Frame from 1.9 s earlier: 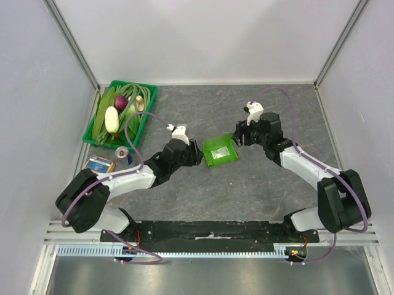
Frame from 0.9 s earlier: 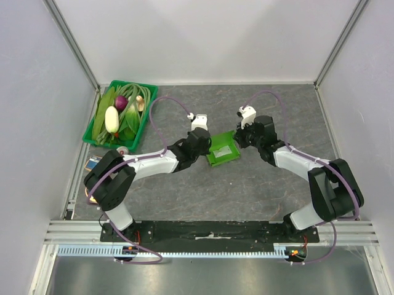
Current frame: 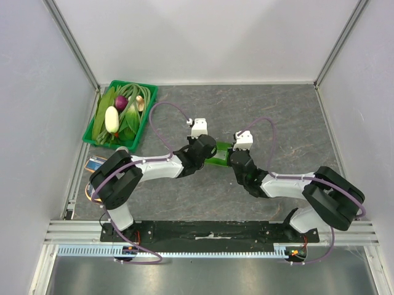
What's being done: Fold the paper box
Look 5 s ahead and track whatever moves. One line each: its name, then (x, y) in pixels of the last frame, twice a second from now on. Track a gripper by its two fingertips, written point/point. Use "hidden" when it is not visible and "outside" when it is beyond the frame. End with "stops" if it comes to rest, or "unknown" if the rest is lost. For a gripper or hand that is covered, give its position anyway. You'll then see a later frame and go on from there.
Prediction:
robot's left gripper: (203, 143)/(203, 143) (204, 146)/(204, 146) (204, 147)/(204, 147) (203, 155)/(203, 155) (200, 157)/(200, 157) (200, 157)/(200, 157) (200, 157)/(200, 157) (200, 157)/(200, 157) (200, 158)/(200, 158) (192, 171)/(199, 172) (205, 150)/(205, 150)
robot's right gripper: (231, 148)/(231, 148) (232, 149)/(232, 149) (232, 150)/(232, 150) (234, 156)/(234, 156) (233, 166)/(244, 167) (234, 129)/(247, 134) (220, 147)/(227, 157) (216, 150)/(219, 158) (215, 152)/(215, 152) (214, 154)/(214, 154) (215, 156)/(215, 156)

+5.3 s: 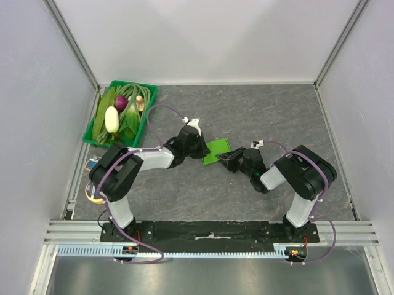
green paper box: (216, 151) (220, 152) (218, 153) (217, 154) (219, 152) (222, 149) (224, 147) (225, 146) (224, 147) (216, 149) (190, 157)
robot's left gripper: (209, 152)/(209, 152) (211, 151)/(211, 151) (209, 153)/(209, 153) (200, 150)/(207, 151) (189, 160)/(199, 157) (199, 158)/(207, 153) (198, 152)/(207, 147) (212, 134)/(223, 128) (216, 146)/(228, 141) (212, 149)/(215, 147) (187, 158)/(189, 154)
robot's right gripper: (217, 156)/(218, 157) (229, 152)/(236, 154) (225, 145)/(230, 145) (226, 147)/(227, 147) (230, 147)/(230, 147) (232, 145)/(232, 145) (233, 148)/(233, 148) (232, 149)/(232, 149) (231, 149)/(231, 149) (229, 148)/(235, 148) (194, 180)/(202, 161)

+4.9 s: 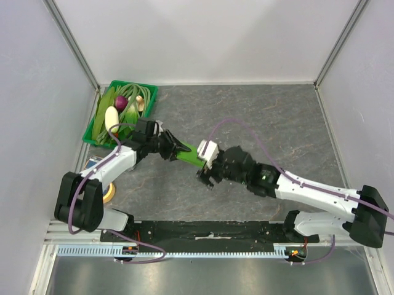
green paper box: (191, 155) (194, 161) hidden hidden (212, 170) (212, 172) stops
robot's left gripper: (188, 155)/(190, 151) (188, 166)/(190, 162) (188, 169)/(191, 156) (169, 157)/(178, 153) (182, 152)/(189, 153) (194, 157)/(197, 159) (190, 155)/(195, 157) (195, 156)/(198, 157) (199, 160)/(201, 161) stops
robot's right gripper: (196, 176)/(205, 158) (196, 173)/(203, 159) (201, 168)/(204, 163) (213, 172)/(216, 167) (214, 176)/(216, 171) stops

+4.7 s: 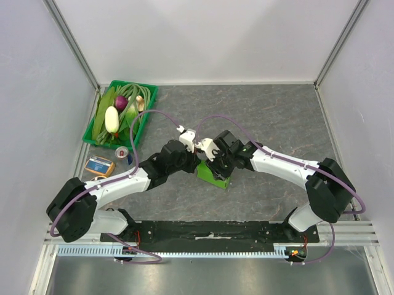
robot's left gripper: (200, 161)/(200, 161) (197, 162)/(197, 162) (197, 163)/(197, 163) (195, 165)/(195, 165) (194, 166)/(194, 166) (194, 166)/(194, 166) (194, 166)/(194, 166) (195, 167)/(195, 167) (196, 168)/(196, 168) stops
robot's right gripper: (215, 177)/(218, 173) (213, 176)/(216, 172) (213, 177)/(216, 173) (213, 177)/(217, 171) (217, 174)/(228, 165) (228, 171)/(231, 169) (226, 174)/(228, 173) (227, 175)/(227, 175) (226, 175)/(226, 175) (227, 175)/(227, 175) (223, 179)/(230, 178)

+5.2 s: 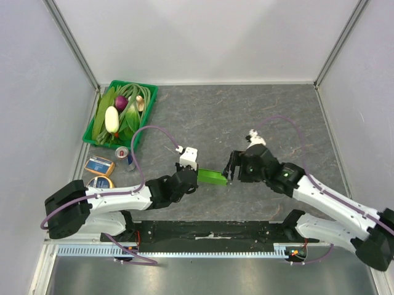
green paper box: (212, 177) (214, 177) (214, 176) (214, 176) (214, 175) (214, 174) (214, 173) (214, 171) (212, 166) (211, 162) (210, 160)
robot's left gripper: (197, 170)/(197, 170) (198, 170)/(198, 170) (198, 171)/(198, 171) (199, 172)/(199, 172) (185, 181)/(200, 186) (188, 172)/(199, 169) (195, 174)/(201, 172) (199, 169)/(201, 169) (200, 167)/(201, 166) (195, 182)/(195, 182) (184, 170)/(193, 170)
robot's right gripper: (223, 173)/(240, 175) (221, 170)/(231, 184) (221, 168)/(225, 182) (223, 172)/(225, 180) (224, 172)/(224, 177) (223, 172)/(224, 176) (223, 172)/(223, 175) (223, 171)/(223, 173) (224, 169)/(224, 171) (228, 181)/(232, 184) (227, 169)/(238, 170)

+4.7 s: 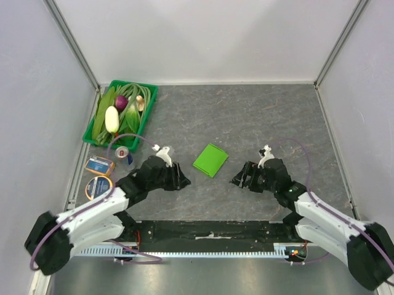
green paper box: (211, 160) (209, 160) (207, 159) (205, 158) (208, 163) (209, 165) (209, 165) (214, 167) (214, 167) (217, 166) (236, 158)
robot's left gripper: (183, 182)/(189, 182) (187, 158)/(194, 157) (190, 152)/(193, 152) (197, 154)/(197, 154) (193, 161)/(195, 161) (192, 149)/(194, 149) (199, 155)/(200, 155) (184, 157)/(188, 157) (170, 161)/(175, 161) (163, 161)/(167, 161) (163, 163)/(167, 163)
robot's right gripper: (230, 181)/(242, 184) (226, 167)/(228, 167) (219, 171)/(219, 171) (211, 169)/(211, 169) (217, 171)/(217, 171) (240, 168)/(240, 168) (221, 158)/(221, 158) (226, 155)/(242, 152) (204, 167)/(221, 156) (201, 173)/(213, 162) (210, 168)/(218, 162)

